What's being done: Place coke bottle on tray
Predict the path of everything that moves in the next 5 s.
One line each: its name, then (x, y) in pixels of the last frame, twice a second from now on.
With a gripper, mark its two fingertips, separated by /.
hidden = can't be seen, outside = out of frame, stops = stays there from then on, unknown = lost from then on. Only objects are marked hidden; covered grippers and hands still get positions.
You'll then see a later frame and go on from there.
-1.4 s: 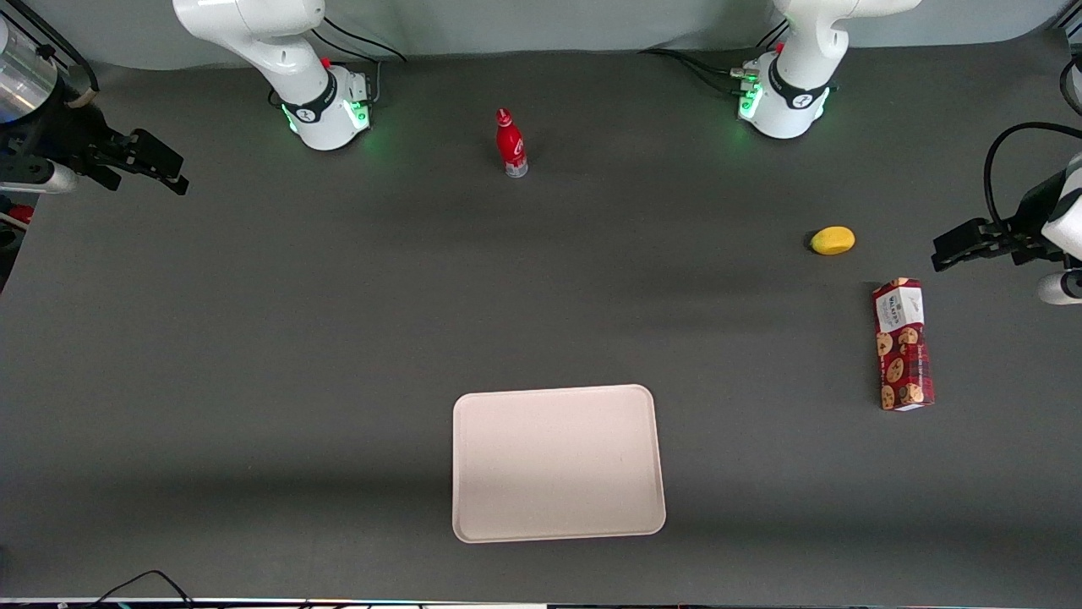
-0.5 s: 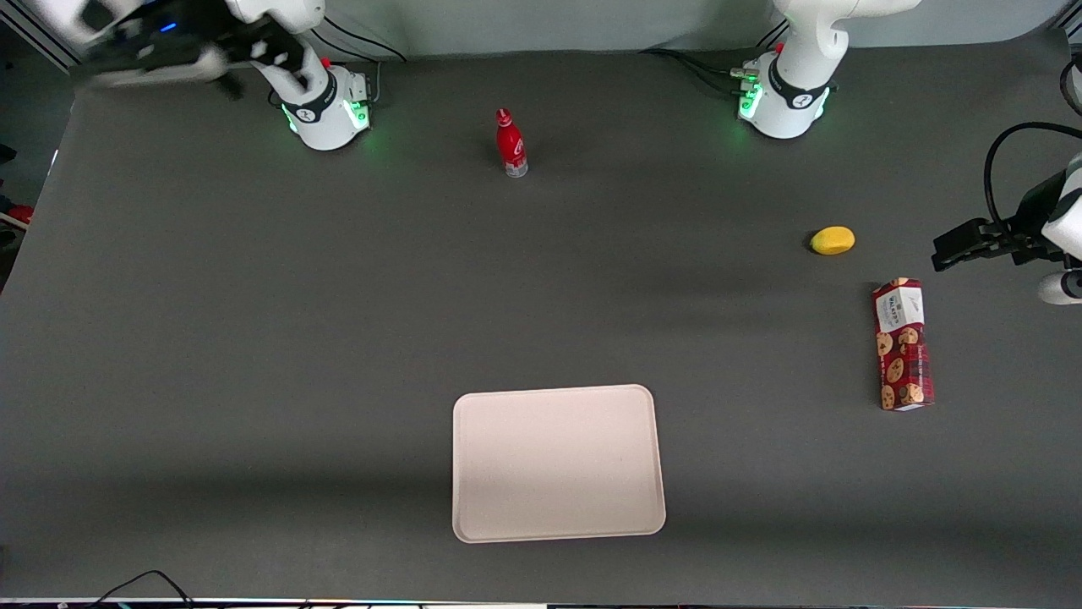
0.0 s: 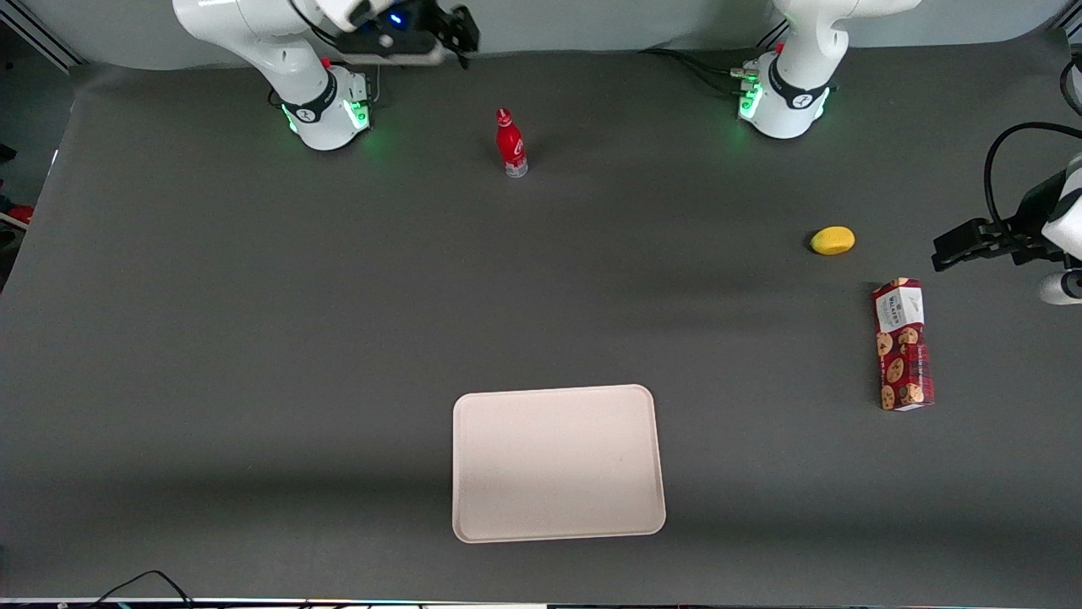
gripper: (406, 63)/(464, 63) (474, 94)/(521, 98) (481, 107)/(525, 112) (486, 110)/(522, 114) (502, 113)/(508, 113) (496, 112)/(515, 114) (484, 111)/(527, 115) (432, 102)/(486, 110) (239, 98)/(299, 107) (92, 129)/(150, 137) (109, 126)/(170, 132)

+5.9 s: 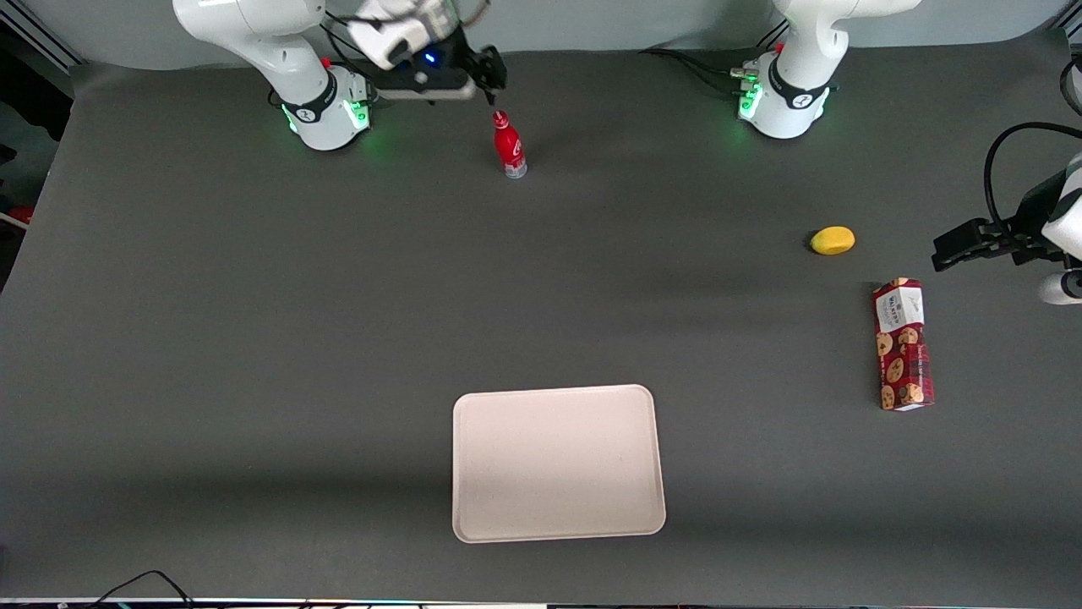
red coke bottle: (509, 145) (509, 145) (509, 145) (509, 145) (510, 145) (508, 149) (482, 184) (457, 219) (440, 262) (448, 328) (457, 394)
gripper: (434, 98)/(488, 98) (479, 129)/(525, 131) (481, 130)/(525, 133) (485, 125)/(525, 129) (493, 125)/(517, 127) (499, 127)/(513, 128) (503, 125)/(519, 126) (463, 121)/(483, 121) (400, 251)/(421, 251) (439, 376)/(459, 376) (420, 432)/(438, 431)

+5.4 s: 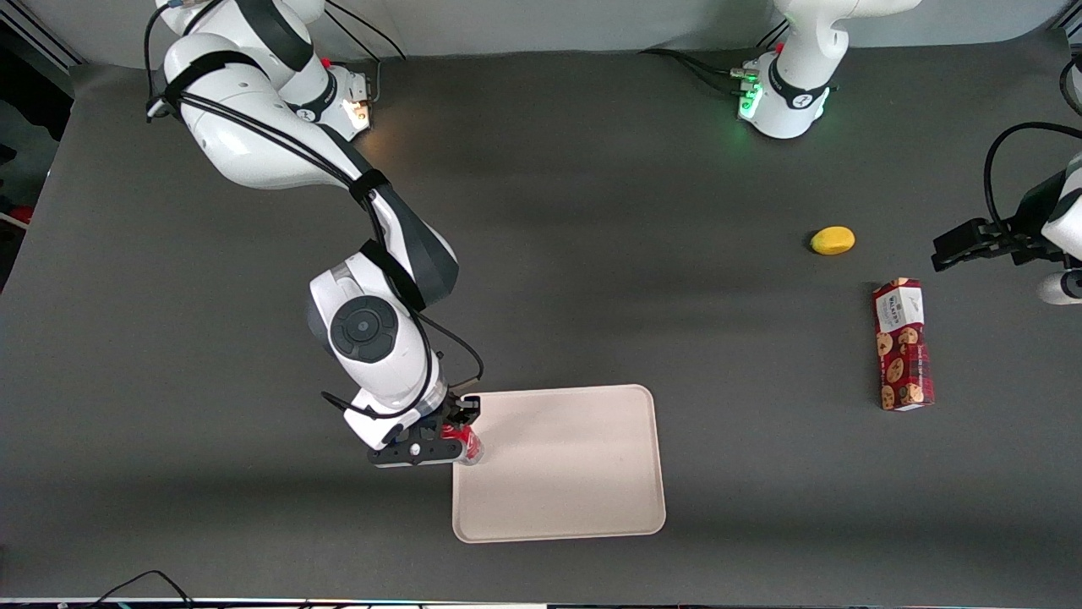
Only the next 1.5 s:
gripper: (439, 429)/(457, 428) (446, 433)/(463, 432) (431, 434)/(480, 430) (387, 387)/(449, 384)

